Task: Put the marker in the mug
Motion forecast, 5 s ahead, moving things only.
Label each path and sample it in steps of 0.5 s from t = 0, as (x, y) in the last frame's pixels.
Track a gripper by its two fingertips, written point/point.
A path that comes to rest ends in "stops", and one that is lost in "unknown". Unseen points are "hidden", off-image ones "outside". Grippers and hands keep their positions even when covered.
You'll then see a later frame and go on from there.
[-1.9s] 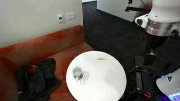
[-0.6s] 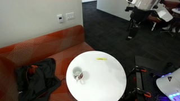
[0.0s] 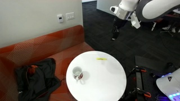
gripper: (112, 34)/(111, 41) (110, 39)/(110, 46) (110, 39)/(110, 46) (111, 44)/(111, 51) (108, 47)/(109, 54) (106, 49)/(107, 55) (105, 50)/(106, 56) (104, 53)/(105, 59) (103, 54)/(104, 60) (101, 54)/(102, 60) (100, 55)/(100, 60)

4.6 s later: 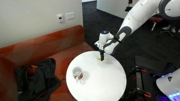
yellow marker: (102, 59) (101, 59) (101, 59) (101, 58) (103, 58) (103, 58) (105, 62) (105, 64) (104, 63) (103, 61) (102, 59)
gripper: (101, 55)/(102, 60) (99, 56)/(100, 60) (99, 57)/(99, 59) (99, 58)/(99, 59) (100, 57)/(100, 58) (100, 57)/(100, 58) (102, 61)/(101, 63) (102, 63)/(101, 64) (99, 61)/(99, 62) (100, 58)/(99, 59) (99, 57)/(99, 59)

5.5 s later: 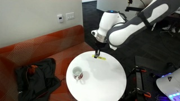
yellow marker: (99, 58) (99, 58) (99, 58) (96, 60) (91, 63) (86, 63) (82, 63) (78, 63) (76, 65) (77, 67) (76, 69)
gripper: (95, 56)/(95, 57) (95, 57)/(95, 59) (95, 58)/(96, 59) (92, 60)/(93, 61) (87, 63)/(89, 64) (80, 62)/(82, 64) (79, 63)/(81, 64) (74, 62)/(75, 63) (73, 64)/(75, 65) (75, 66)/(76, 68) (73, 68)/(75, 69)

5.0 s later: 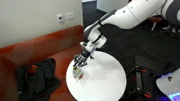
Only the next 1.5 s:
yellow marker: (76, 69) (77, 72) stops
gripper: (73, 68)/(75, 69) (73, 69)/(74, 70) (69, 64)/(74, 70) (69, 56)/(76, 65)

